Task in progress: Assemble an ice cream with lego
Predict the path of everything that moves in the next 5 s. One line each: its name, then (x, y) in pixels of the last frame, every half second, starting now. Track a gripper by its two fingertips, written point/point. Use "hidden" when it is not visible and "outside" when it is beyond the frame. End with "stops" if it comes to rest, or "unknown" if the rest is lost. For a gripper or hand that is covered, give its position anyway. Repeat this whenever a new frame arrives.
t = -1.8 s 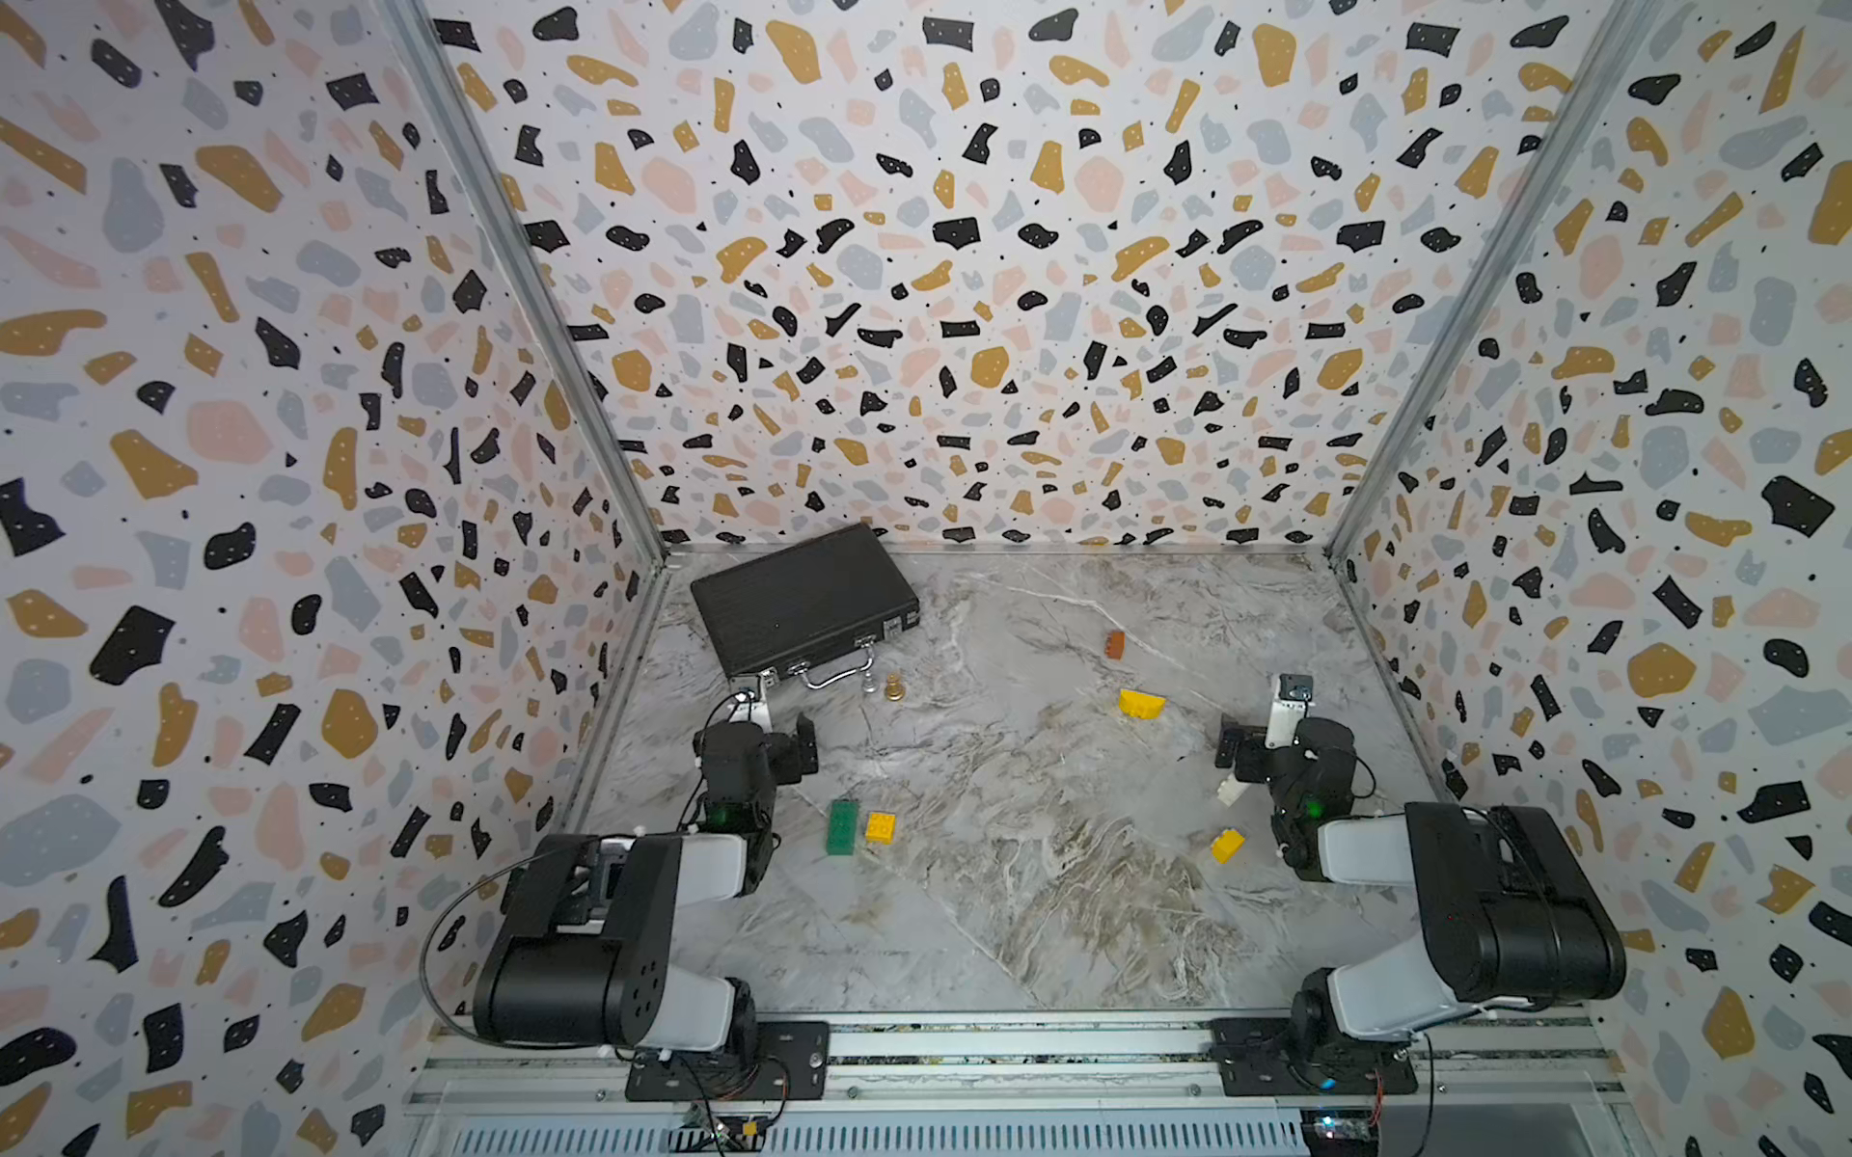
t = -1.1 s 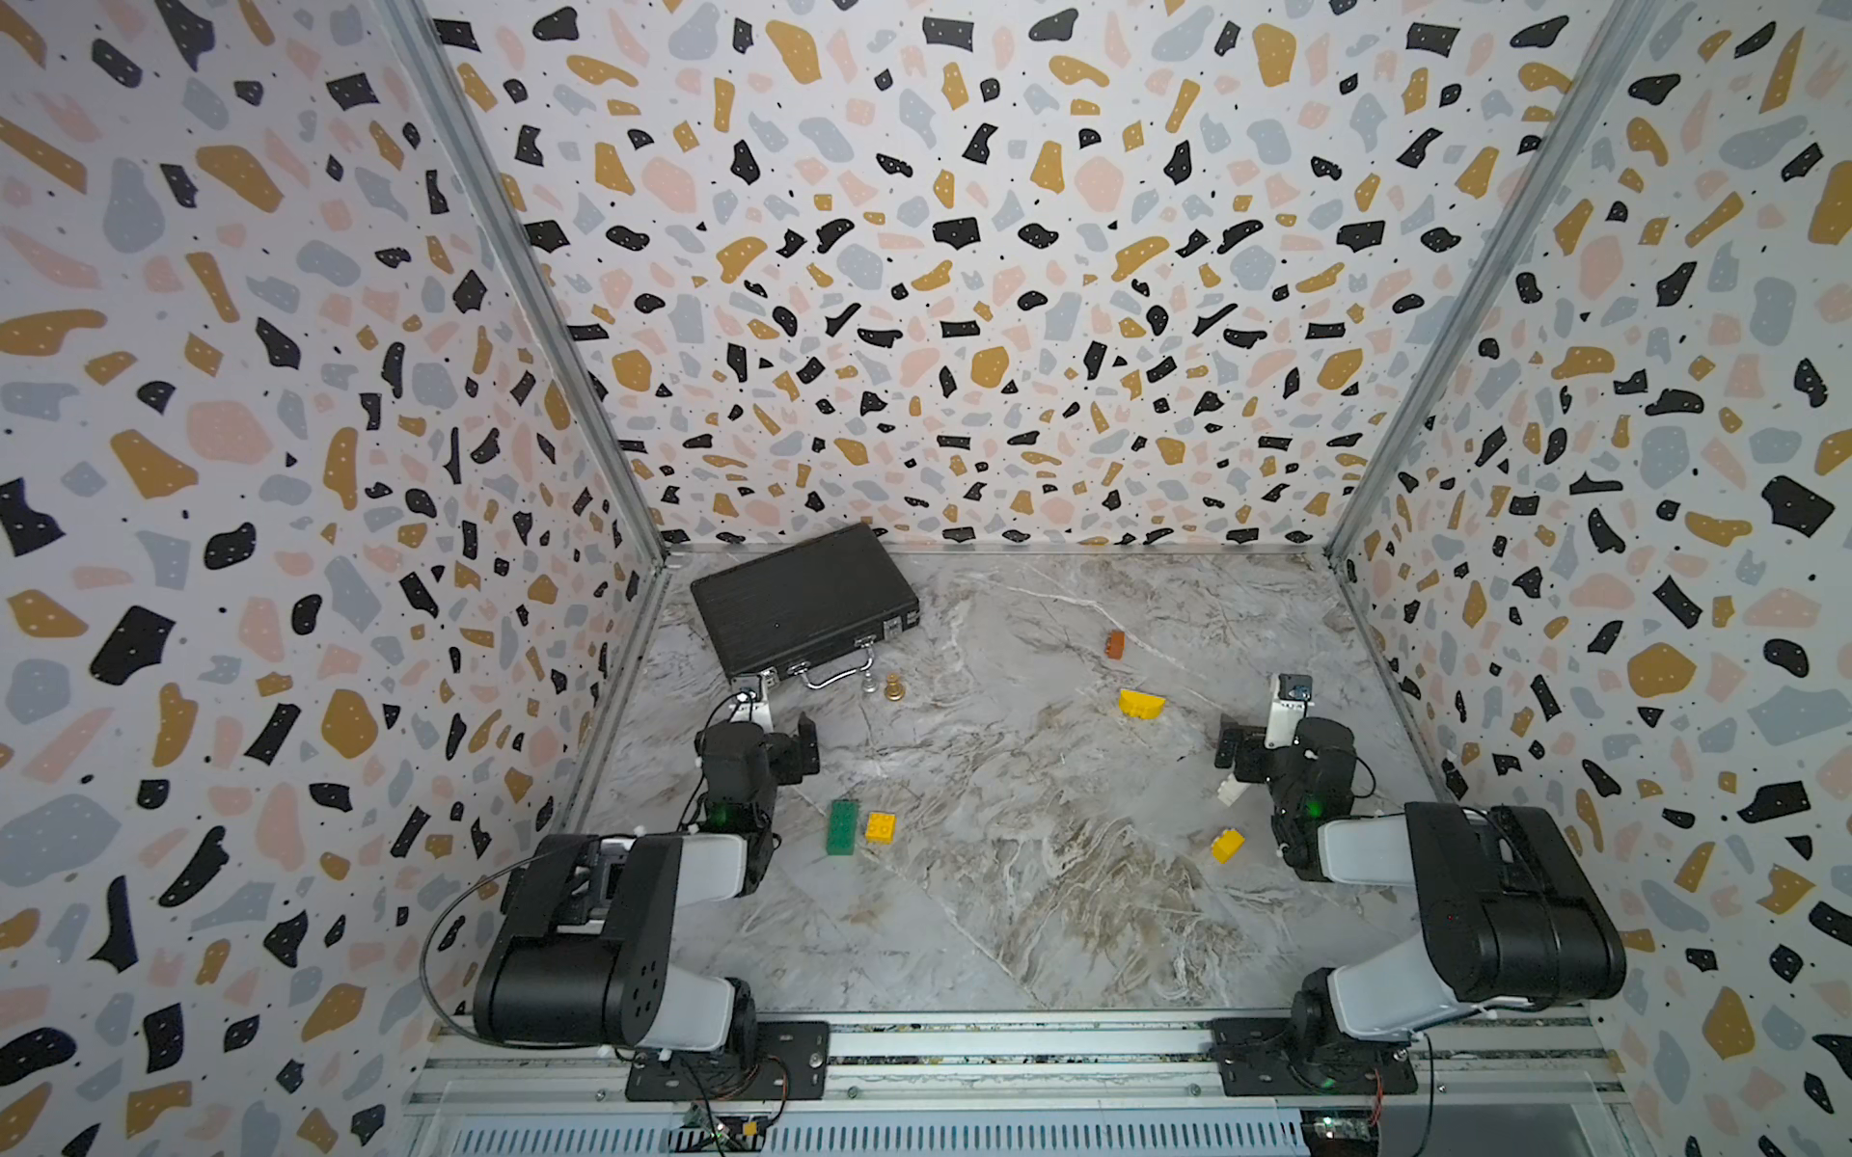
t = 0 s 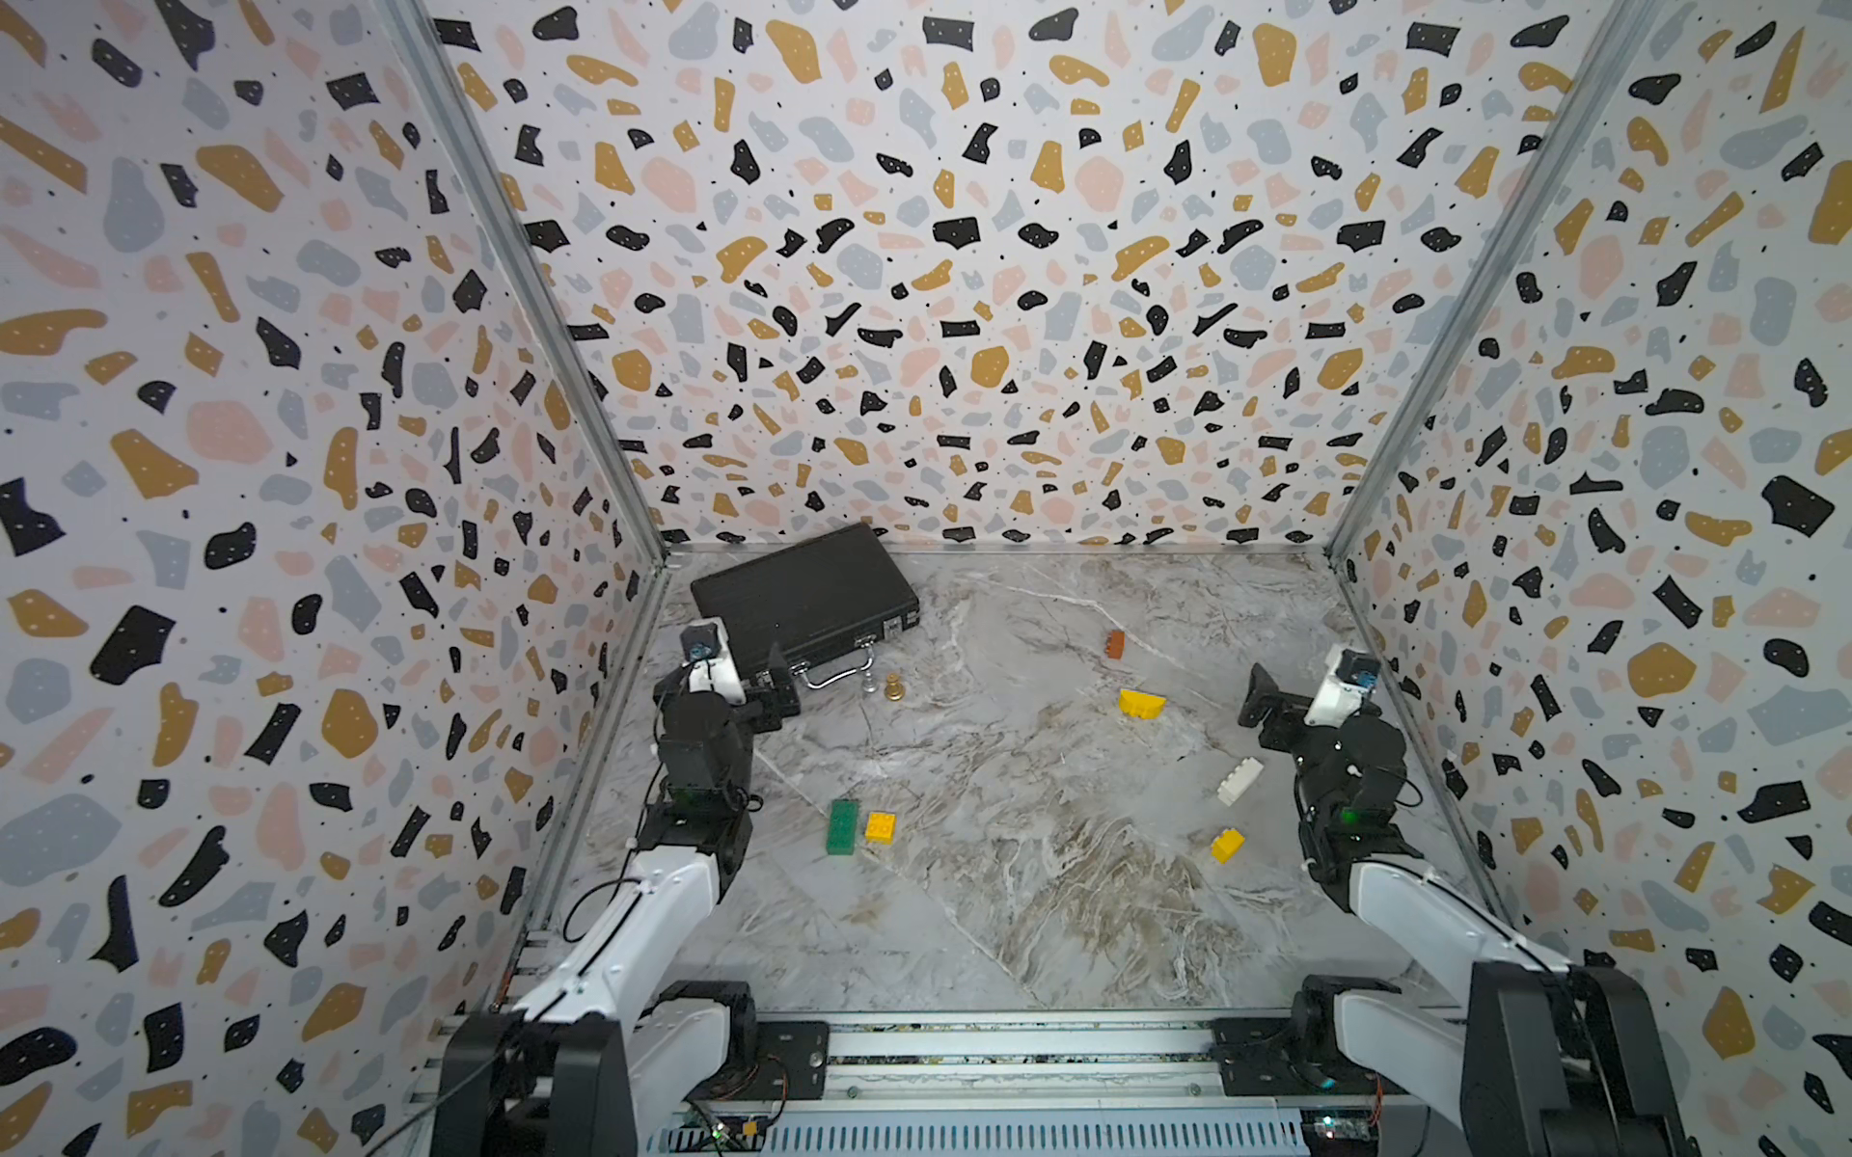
yellow square lego brick: (880, 827) (880, 827) (880, 827) (880, 827) (880, 827) (880, 830) (909, 832) (975, 844) (995, 848) stops
robot's left gripper: (691, 657)/(772, 644) (724, 664)/(794, 636) (845, 682)/(911, 669) (874, 740)/(941, 739) (870, 794)/(926, 800) (861, 816)/(909, 822) (889, 828)/(910, 832) (984, 827)/(1002, 839) (977, 789)/(1033, 837) (892, 757)/(962, 790) (883, 737)/(958, 757)
robot's right gripper: (1263, 664)/(1335, 683) (1227, 633)/(1276, 670) (1102, 718)/(1156, 722) (1044, 735)/(1085, 732) (1006, 801)/(1033, 792) (997, 786)/(1023, 776) (1006, 774)/(1027, 767) (1105, 736)/(1142, 743) (1131, 730)/(1182, 749) (1135, 692)/(1189, 707) (1105, 624)/(1147, 635)

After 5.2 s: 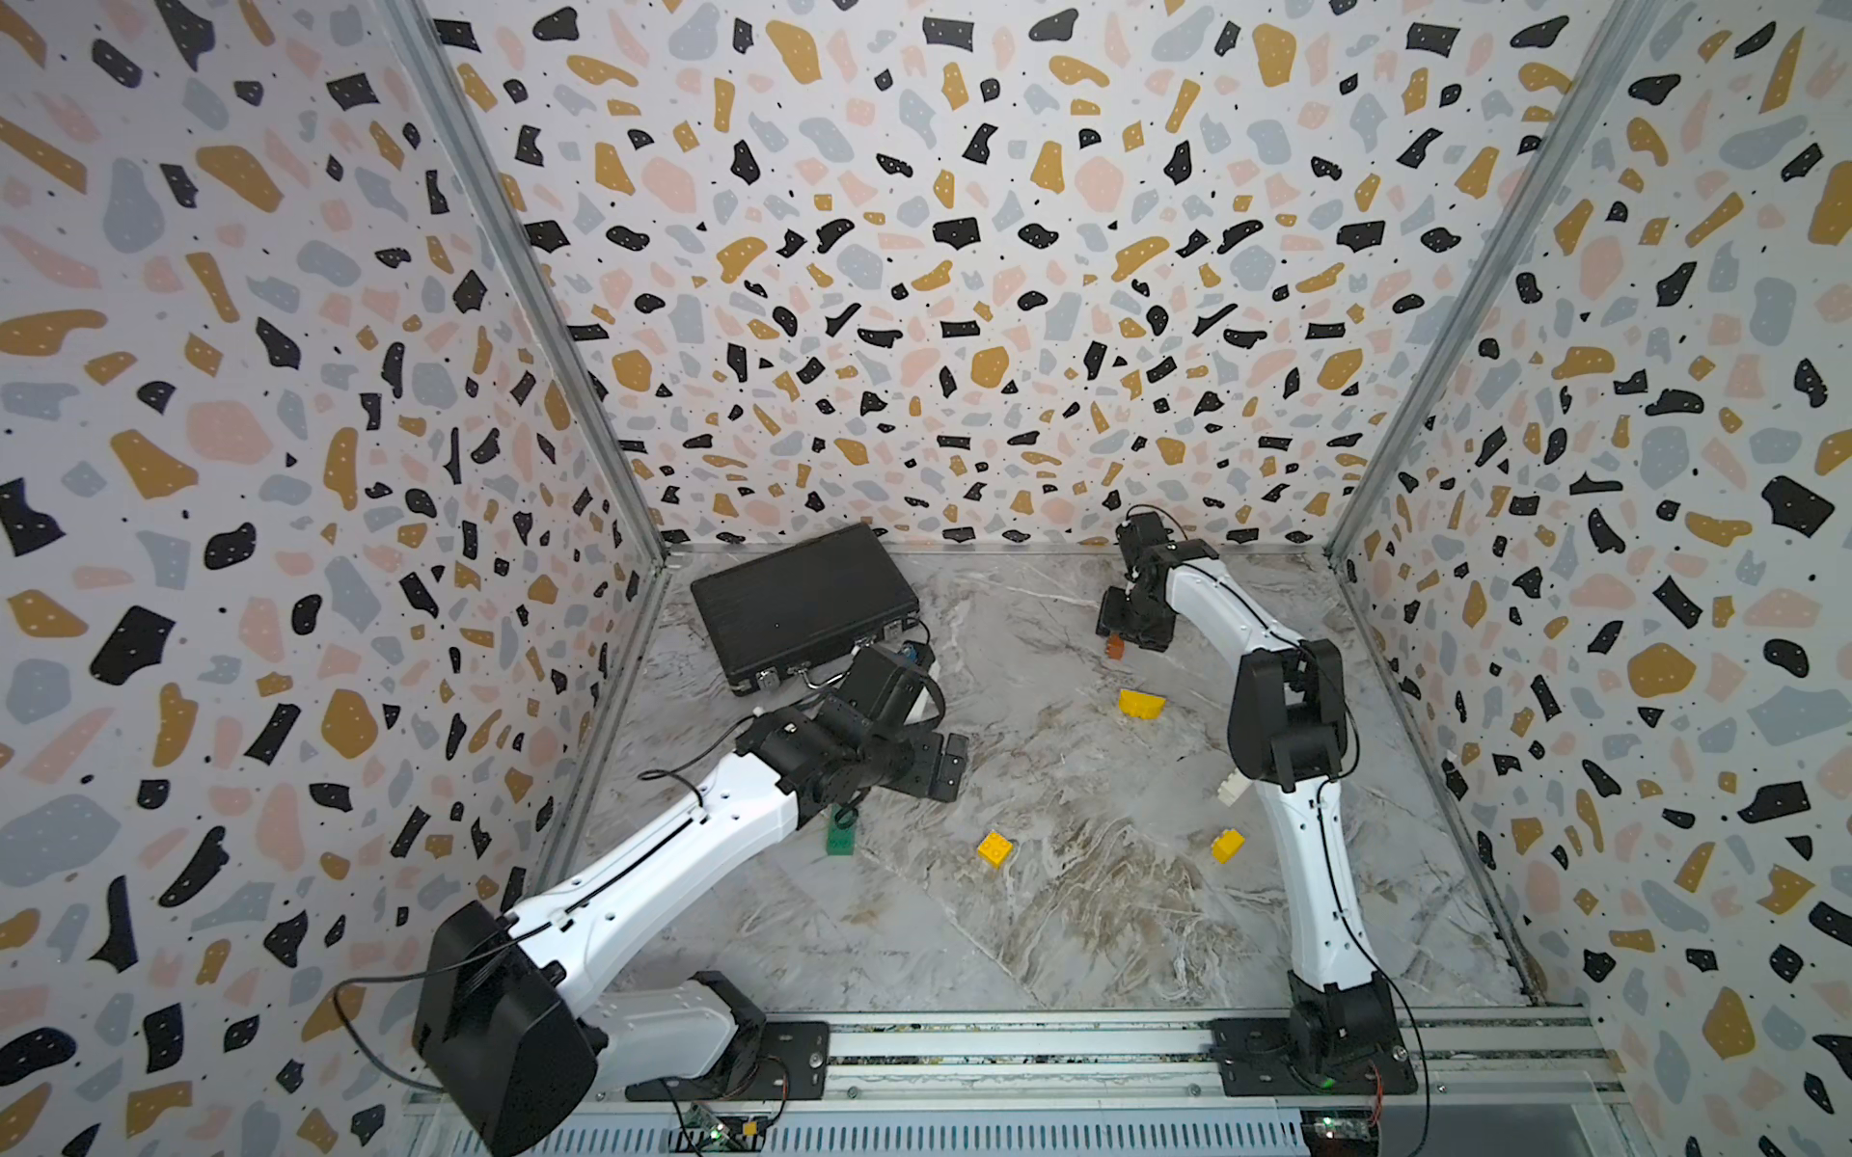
orange-brown lego brick: (1114, 642) (1111, 648) (1091, 688) (1072, 711) (1053, 732) (1060, 756) (1055, 761) hidden hidden hidden hidden
robot's left gripper: (888, 741)/(962, 761) (898, 748)/(971, 768) (943, 753)/(1005, 784) (972, 723)/(1027, 761) (1014, 719)/(1057, 760) (1055, 731)/(1081, 760) (1057, 754)/(1071, 771) (975, 764)/(995, 775) (938, 803)/(959, 807) (939, 806)/(970, 814) (949, 782)/(1002, 803)
robot's right gripper: (1102, 632)/(1138, 642) (1099, 645)/(1112, 648) (1043, 623)/(1044, 634) (1034, 665)/(1030, 676) (1044, 713)/(1042, 724) (1053, 735)/(1051, 746) (1054, 741)/(1053, 762) (1099, 706)/(1125, 730) (1116, 759)/(1160, 775) (1123, 758)/(1168, 773) (1127, 730)/(1174, 747)

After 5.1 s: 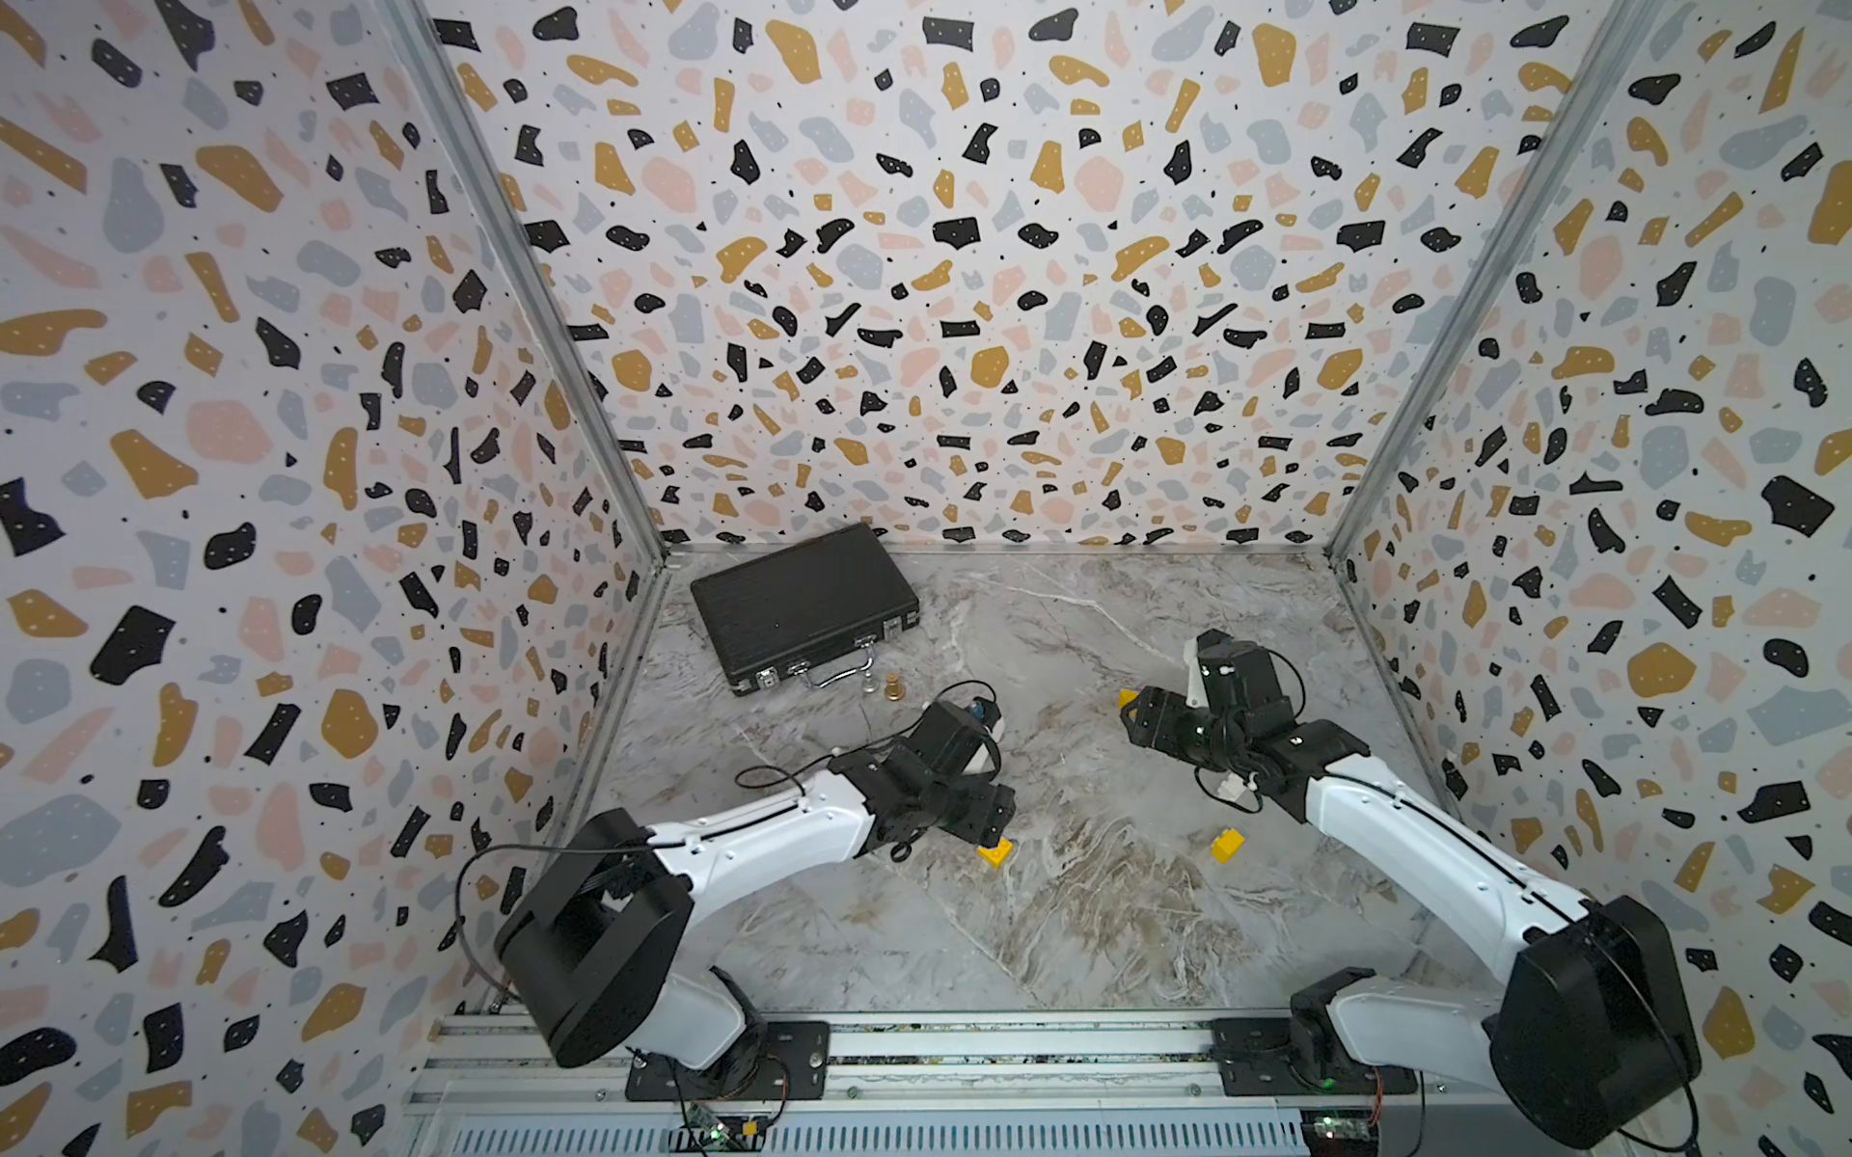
yellow square lego brick: (995, 848) (983, 837) (970, 826) (958, 816) (955, 814) (953, 813) (955, 813) (961, 813) (964, 775) (940, 752) (937, 761)
robot's left gripper: (961, 791)/(1012, 814) (976, 834)/(1019, 861) (992, 840)/(1009, 851) (957, 795)/(971, 809) (939, 796)/(951, 810) (950, 795)/(962, 808) (948, 794)/(961, 807) (958, 799)/(971, 810) (957, 769)/(972, 778) (935, 748)/(951, 751) (932, 758)/(949, 760)
robot's right gripper: (1124, 711)/(1170, 728) (1122, 727)/(1164, 742) (1124, 726)/(1157, 737) (1113, 731)/(1141, 739) (1107, 727)/(1132, 734) (1105, 728)/(1131, 735) (1104, 729)/(1130, 736) (1100, 731)/(1126, 736) (1065, 772)/(1066, 772) (990, 851)/(991, 851) (965, 831)/(965, 831)

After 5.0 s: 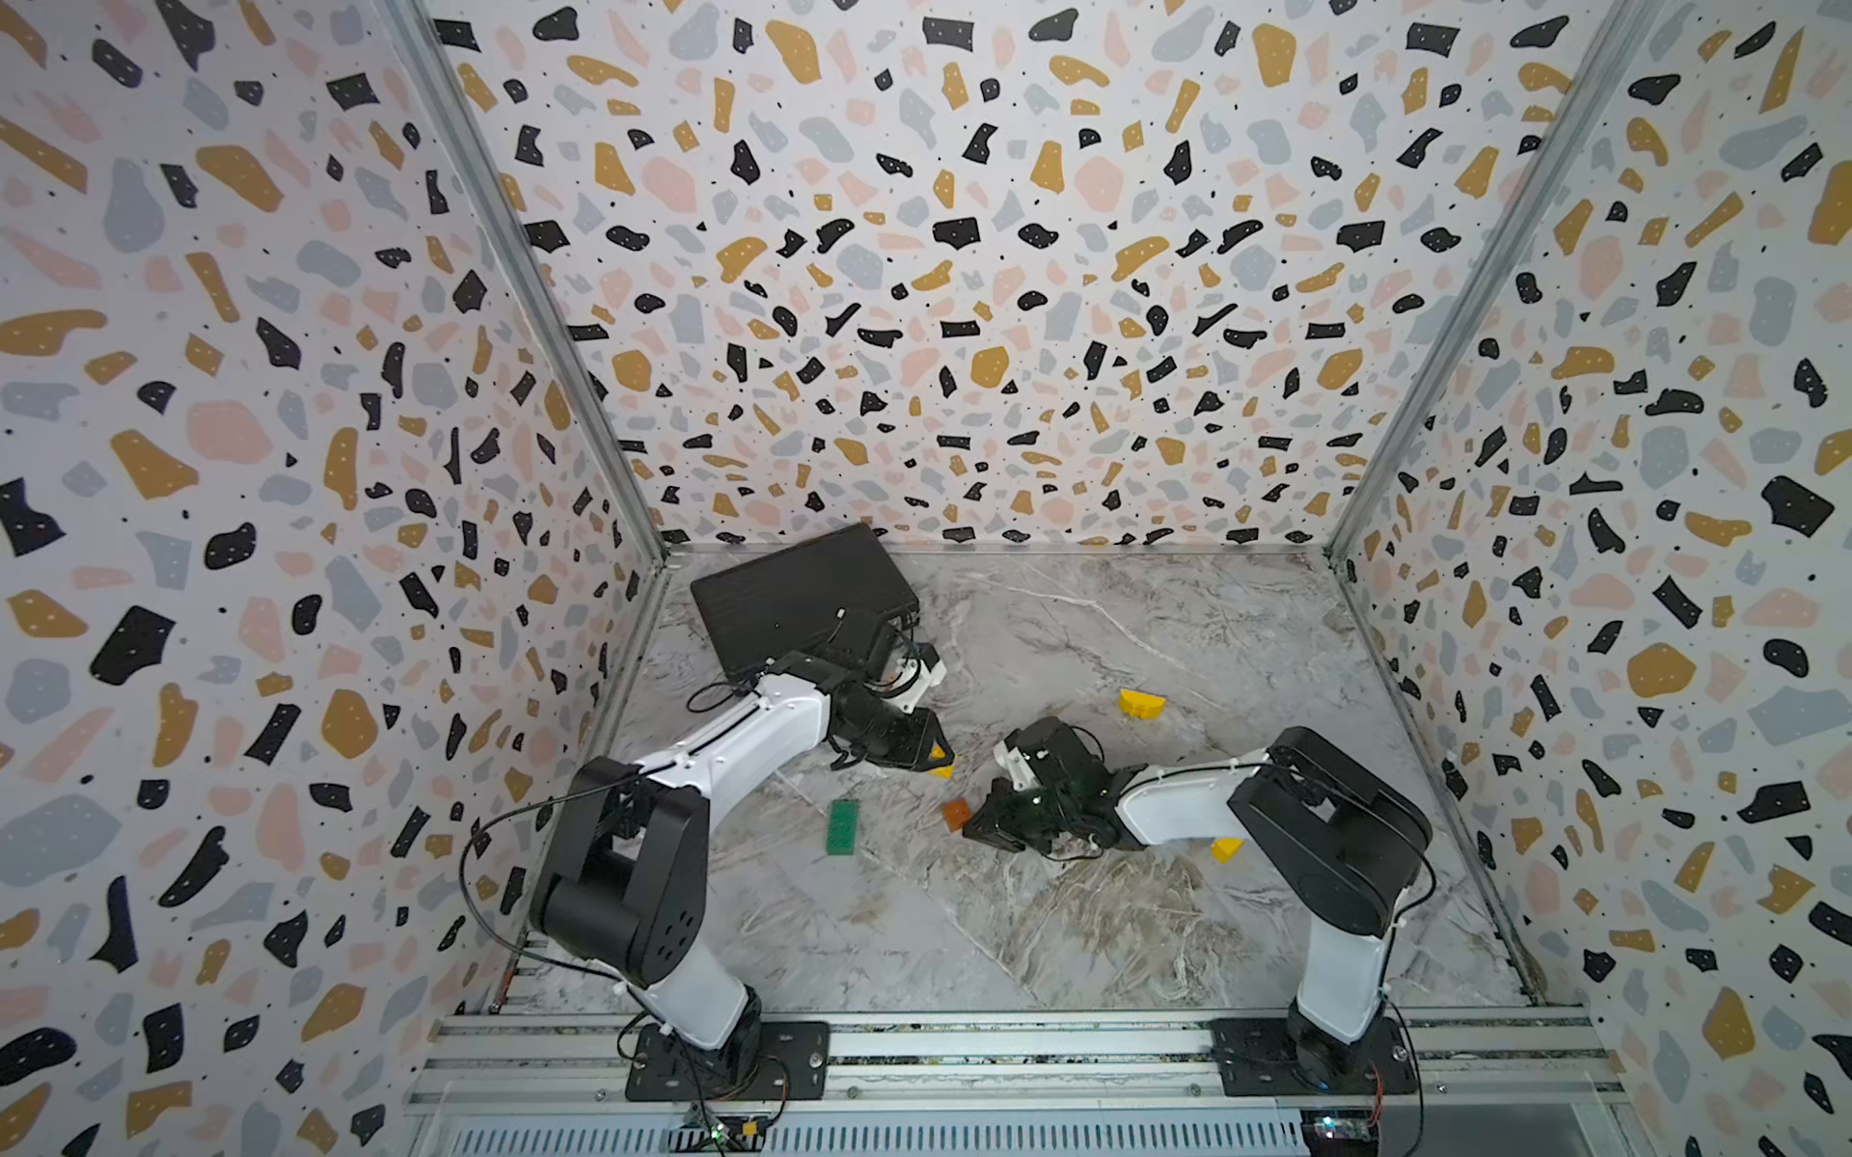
yellow square lego brick: (937, 761) (937, 784) (949, 807) (949, 807) (949, 807) (949, 807) (949, 807) (949, 807) hidden hidden hidden
robot's left gripper: (932, 758)/(949, 760) (934, 781)/(950, 783) (943, 794)/(961, 800) (944, 789)/(960, 798) (949, 790)/(965, 800) (949, 790)/(964, 800) (949, 792)/(964, 803) (948, 791)/(965, 804) (932, 808)/(955, 826) stops
robot's right gripper: (965, 831)/(965, 831) (972, 807)/(973, 808) (998, 795)/(999, 795) (997, 797)/(998, 797) (992, 793)/(993, 793) stops

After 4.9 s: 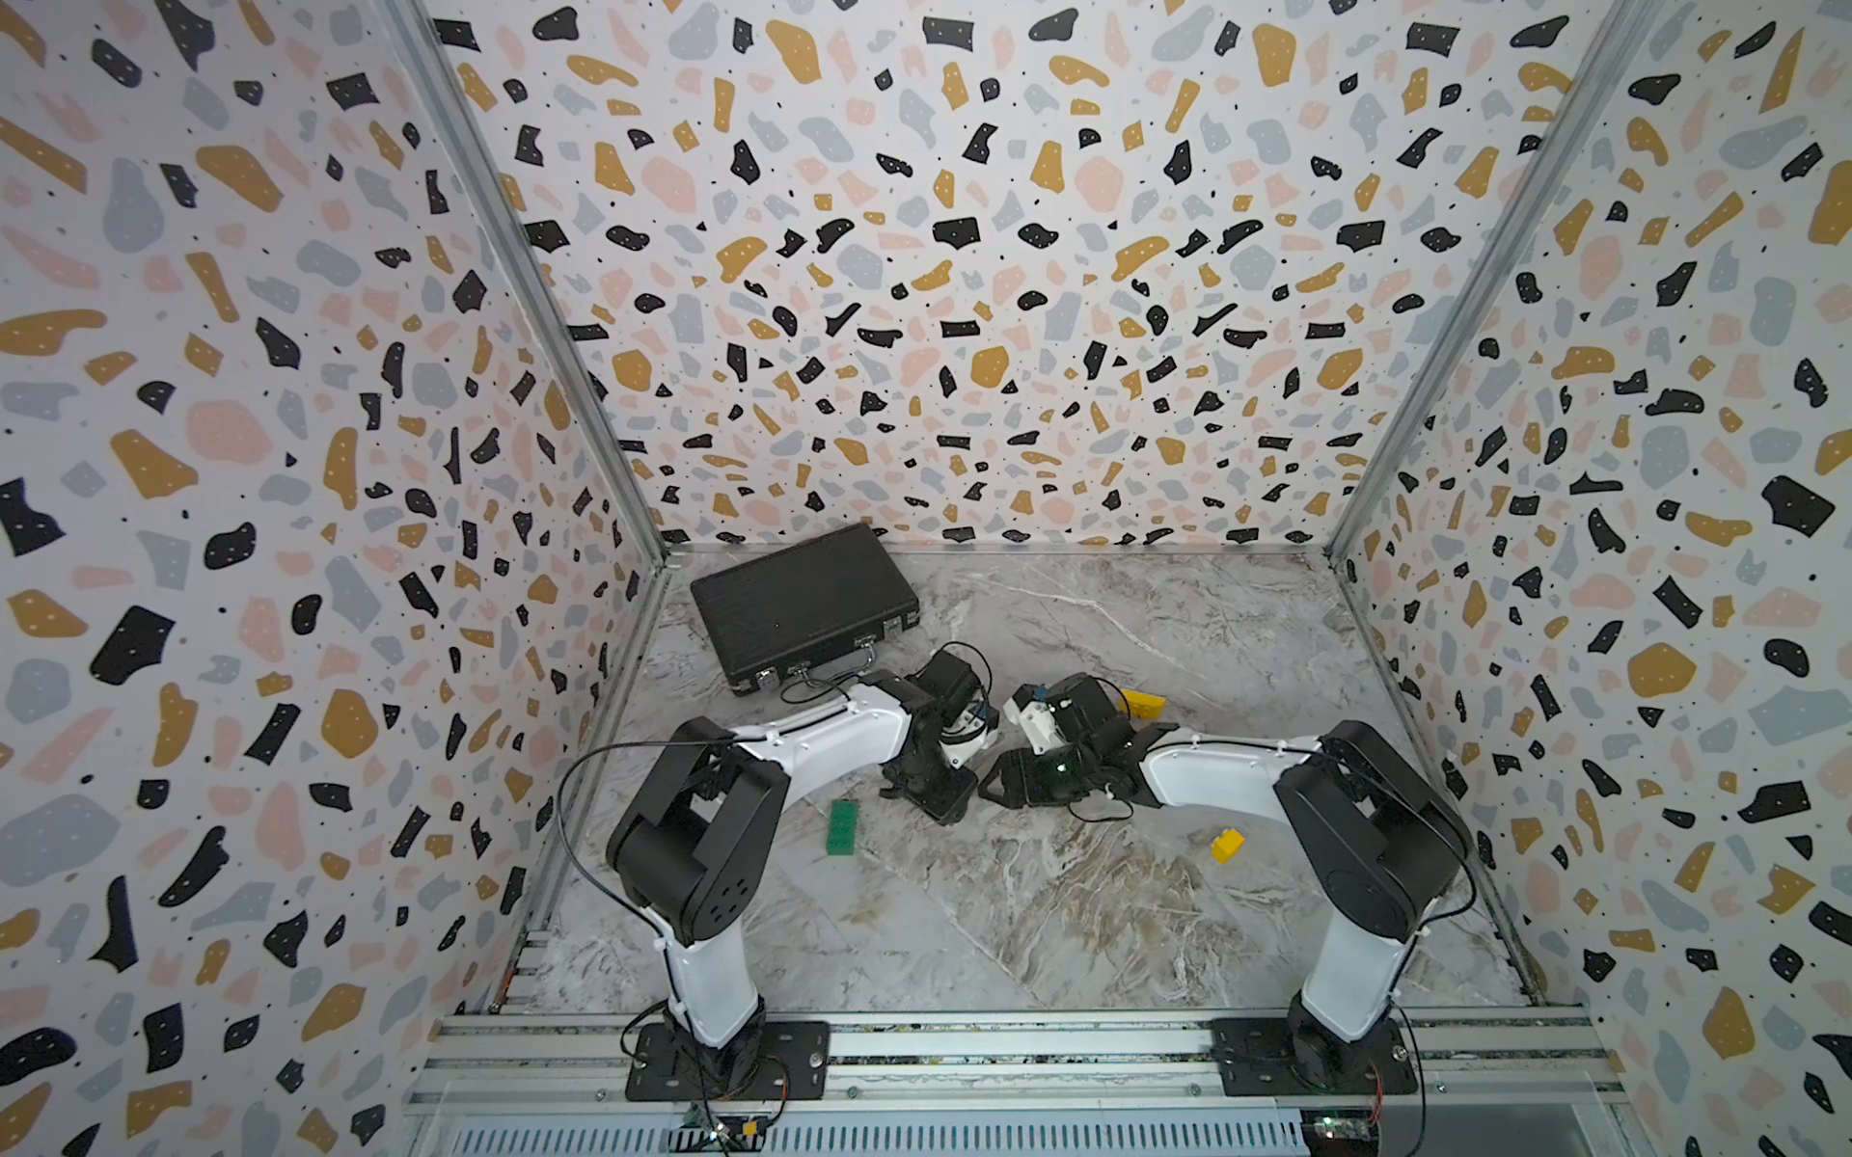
robot's left gripper: (938, 802)/(961, 819) (942, 805)/(958, 818) (941, 812)/(964, 830) (941, 812)/(967, 832) (937, 803)/(972, 827) (934, 784)/(966, 801) (936, 797)/(953, 800) (941, 810)/(955, 811) (926, 791)/(973, 792) (878, 761)/(948, 782) (882, 812)/(949, 845)
robot's right gripper: (980, 790)/(1007, 790) (981, 790)/(1005, 790) (968, 787)/(996, 792) (962, 795)/(979, 805) (961, 795)/(974, 802) (962, 793)/(974, 799) (963, 792)/(974, 798) (965, 787)/(975, 792) (968, 785)/(993, 794) (1046, 742)/(1090, 753) (1198, 826)/(1261, 850)

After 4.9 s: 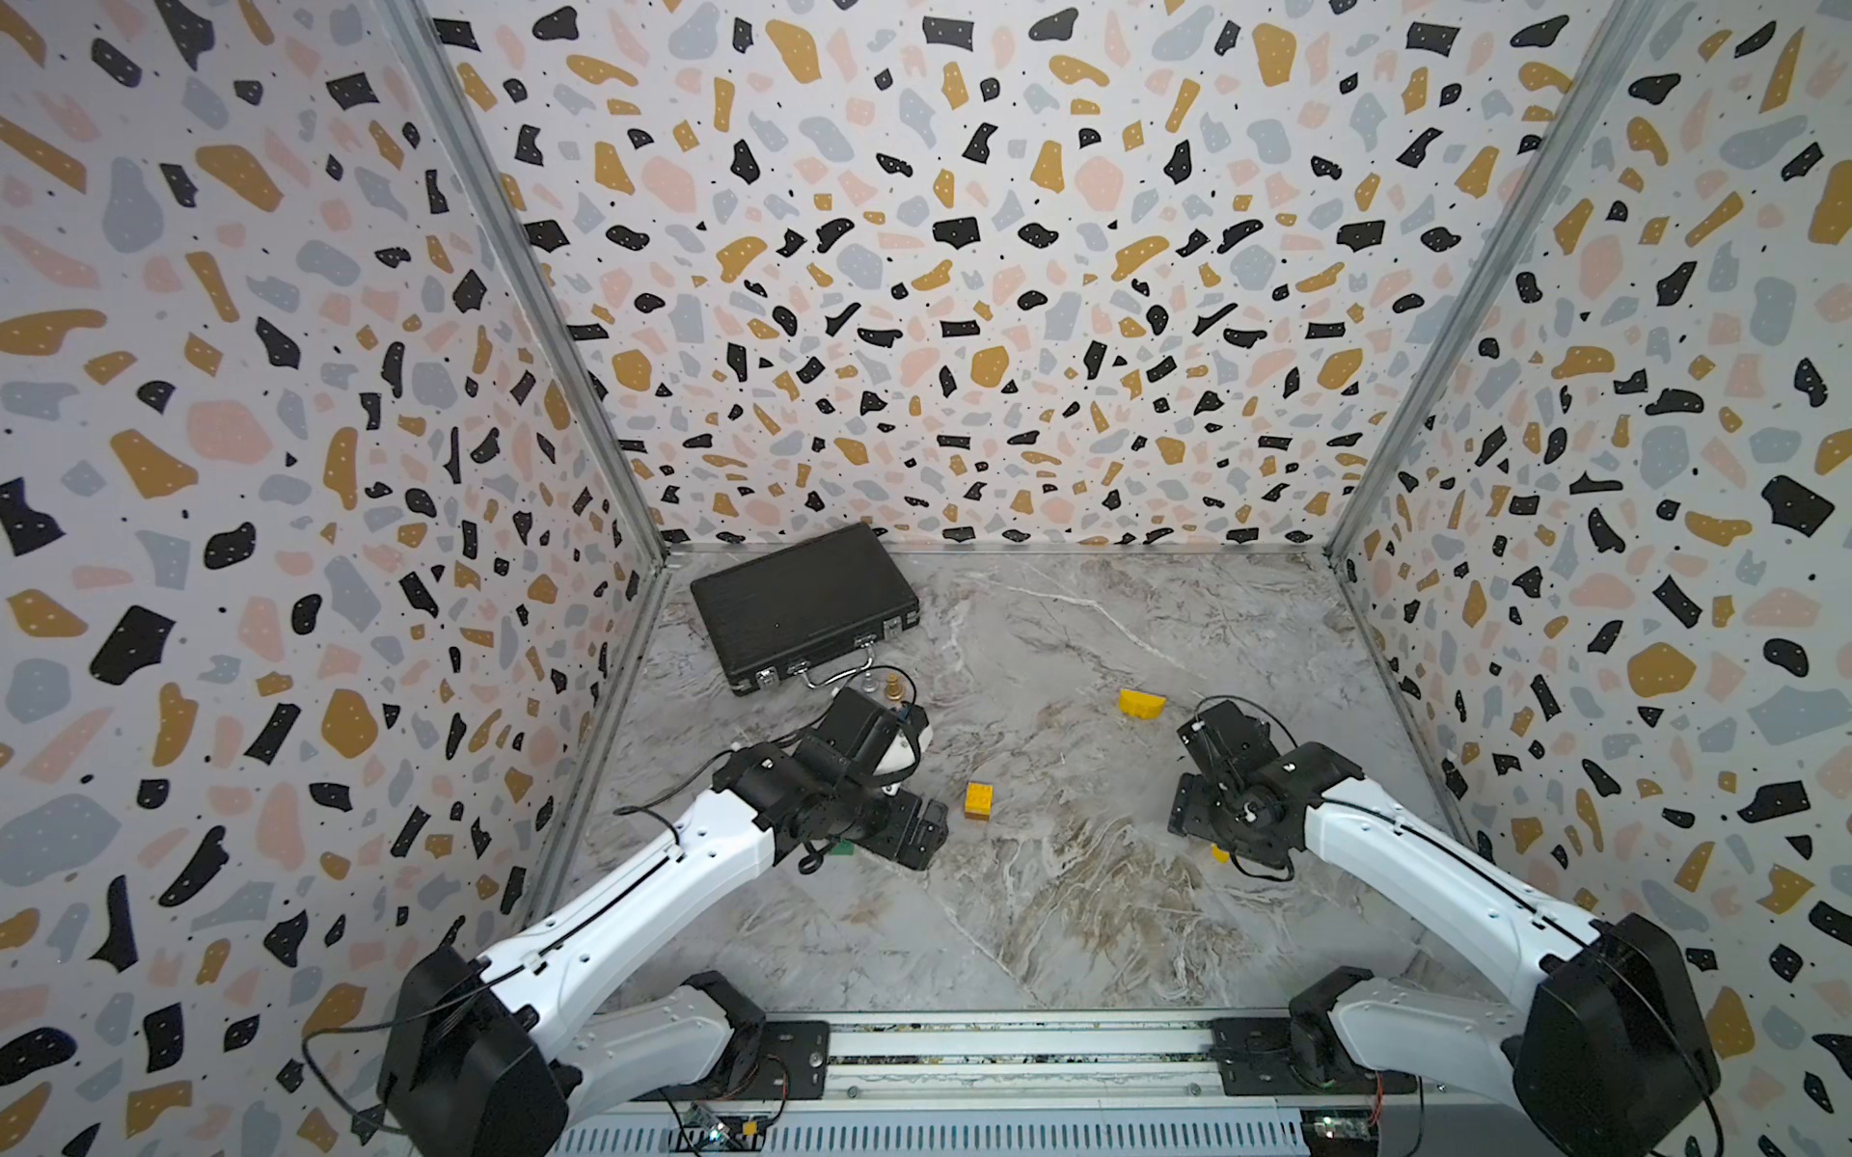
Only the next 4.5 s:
small yellow lego brick: (1224, 845) (1224, 845) (1217, 842) (1148, 788) (1078, 750) (1040, 743) (1042, 761) stops
robot's left gripper: (876, 807)/(944, 837) (896, 820)/(961, 858) (898, 820)/(962, 859) (900, 815)/(963, 857) (933, 780)/(985, 836) (993, 736)/(1024, 793) (1009, 741)/(1032, 786) (1017, 739)/(1040, 782) stops
robot's right gripper: (1187, 817)/(1251, 840) (1209, 834)/(1254, 856) (1214, 838)/(1228, 847) (1157, 794)/(1170, 802) (1037, 721)/(1040, 727) (1037, 741)/(1041, 748) (1036, 756)/(1041, 763) (1033, 759)/(1037, 766) (1032, 759)/(1036, 766) (1036, 750)/(1053, 764)

